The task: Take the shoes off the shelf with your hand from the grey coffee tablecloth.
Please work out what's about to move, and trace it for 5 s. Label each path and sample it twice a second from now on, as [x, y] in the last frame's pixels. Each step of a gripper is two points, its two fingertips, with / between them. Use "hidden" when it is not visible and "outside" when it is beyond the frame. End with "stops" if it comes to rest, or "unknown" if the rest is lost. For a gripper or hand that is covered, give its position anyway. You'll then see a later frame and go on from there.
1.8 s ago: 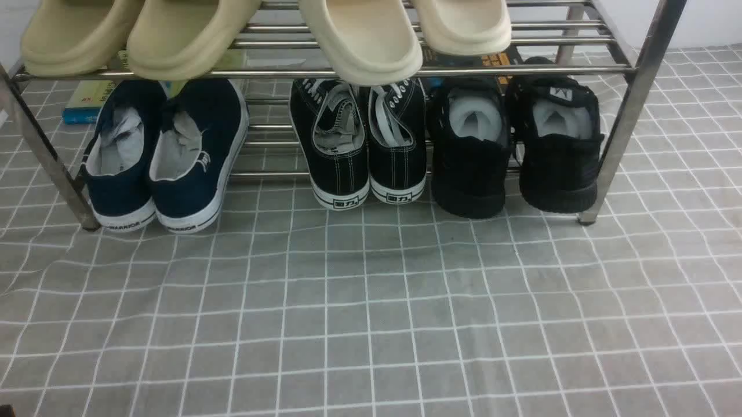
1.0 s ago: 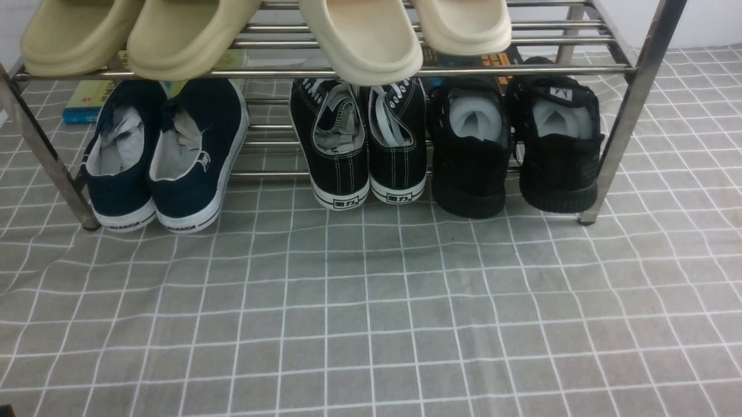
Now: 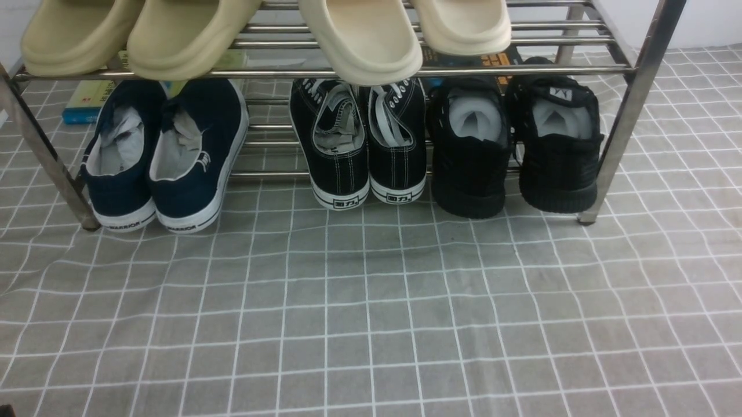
black sneaker with white dashes: [470, 141] [470, 141] [470, 141] [473, 146] [479, 160] [494, 220] [497, 318] stops
black sneaker with white tongue label: [555, 138] [555, 138] [555, 138] [555, 138] [555, 138] [555, 138] [555, 138] [555, 138] [555, 138] [561, 159] [580, 211]
robot's right gripper: outside [610, 275]/[633, 268] [476, 171]/[515, 148] [451, 180]/[484, 154] [488, 185]/[490, 184] [501, 240]/[503, 238] [495, 355]/[497, 352] [496, 328]/[524, 295] [514, 153]/[558, 126] [519, 172]/[538, 157] [568, 218]/[570, 218]

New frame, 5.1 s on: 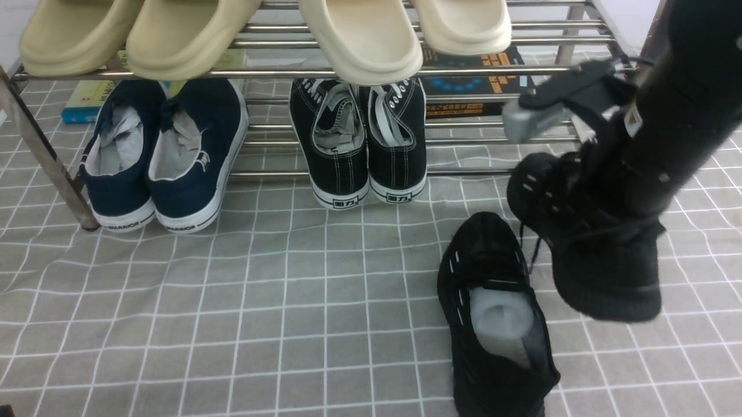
black sneaker with white tongue label: [590, 236] [606, 280] [617, 299] [605, 291] [596, 308] [592, 313] stops
robot's right gripper: [576, 241]/[577, 240] [596, 326]/[598, 325] [609, 293]/[611, 291] [596, 307]/[598, 306] [569, 344]/[577, 340] [598, 293]/[613, 284] [686, 295]/[686, 295] [680, 284]/[680, 284] [682, 287]/[683, 286] outside outside

